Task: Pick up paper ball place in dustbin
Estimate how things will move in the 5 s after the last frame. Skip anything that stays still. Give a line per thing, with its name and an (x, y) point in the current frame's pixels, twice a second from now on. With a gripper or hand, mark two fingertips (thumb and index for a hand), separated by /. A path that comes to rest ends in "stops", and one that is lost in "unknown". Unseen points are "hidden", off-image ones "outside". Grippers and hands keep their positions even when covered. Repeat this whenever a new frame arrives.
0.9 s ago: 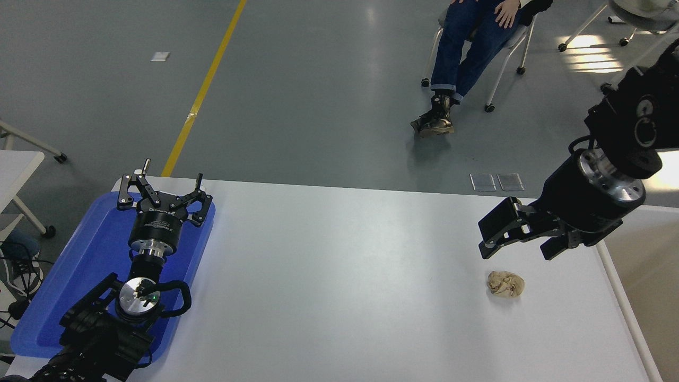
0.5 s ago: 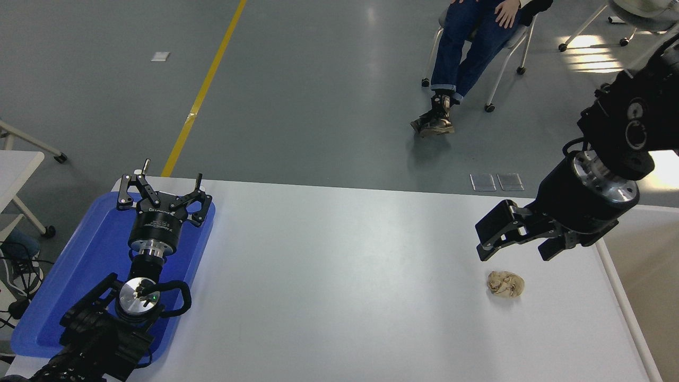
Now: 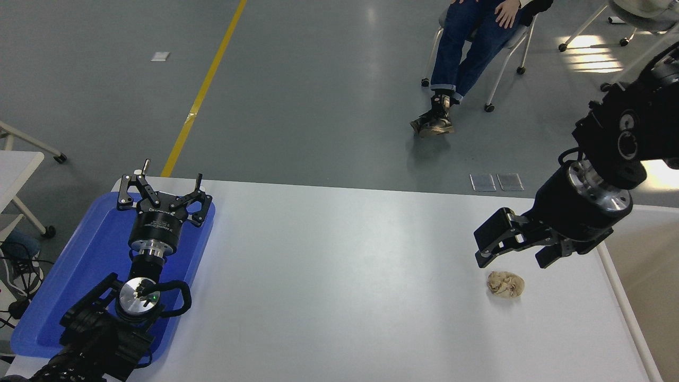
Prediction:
crumpled brown paper ball: (505, 284) (505, 284) (505, 284) (505, 284) (505, 284) (493, 283) (495, 276) (510, 258) (536, 230) (556, 207) (570, 198)
robot's right gripper: (483, 261)/(539, 261) (491, 259)/(540, 256) (506, 260)/(549, 254) (505, 267)/(545, 262) (487, 272)/(524, 268) (478, 278)/(509, 274) (491, 278)/(491, 278) (503, 258)/(503, 258) (532, 224)/(532, 224) (546, 200)/(546, 200) (558, 189)/(558, 189)

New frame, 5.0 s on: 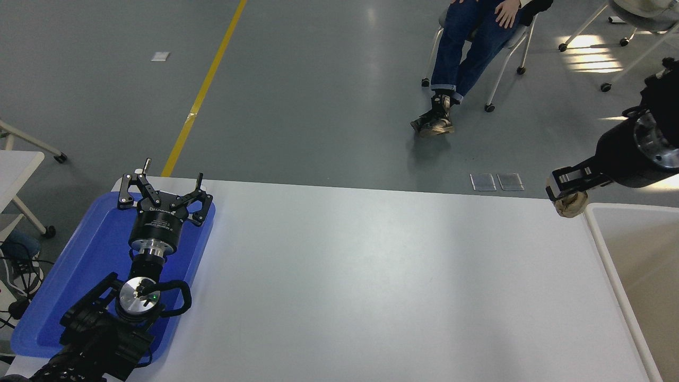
crumpled brown paper ball: (570, 198) hidden hidden hidden hidden (660, 295) hidden hidden hidden hidden hidden
human hand on the left: (462, 1)/(456, 2) (462, 1)/(456, 2) outside (463, 1)/(457, 2) (462, 1)/(456, 2) (462, 1)/(456, 2) (462, 1)/(456, 2) (462, 1)/(456, 2) (466, 10)/(451, 12) (466, 21)/(449, 28) (464, 29)/(449, 39)
human hand on the right: (495, 12)/(496, 22) (495, 12)/(496, 22) (494, 9)/(496, 19) (496, 11)/(497, 21) (495, 13)/(496, 23) (495, 12)/(496, 22) (495, 12)/(496, 22) (495, 12)/(496, 22) (486, 16)/(484, 28) (490, 33)/(490, 45) (498, 47)/(499, 59)
robot's right gripper: (558, 189)/(558, 189) (616, 199)/(616, 199) outside outside outside (638, 294)/outside (632, 276)/outside (616, 216)/(655, 237) (572, 125)/(569, 162) (523, 107)/(490, 142) (506, 140)/(466, 165)

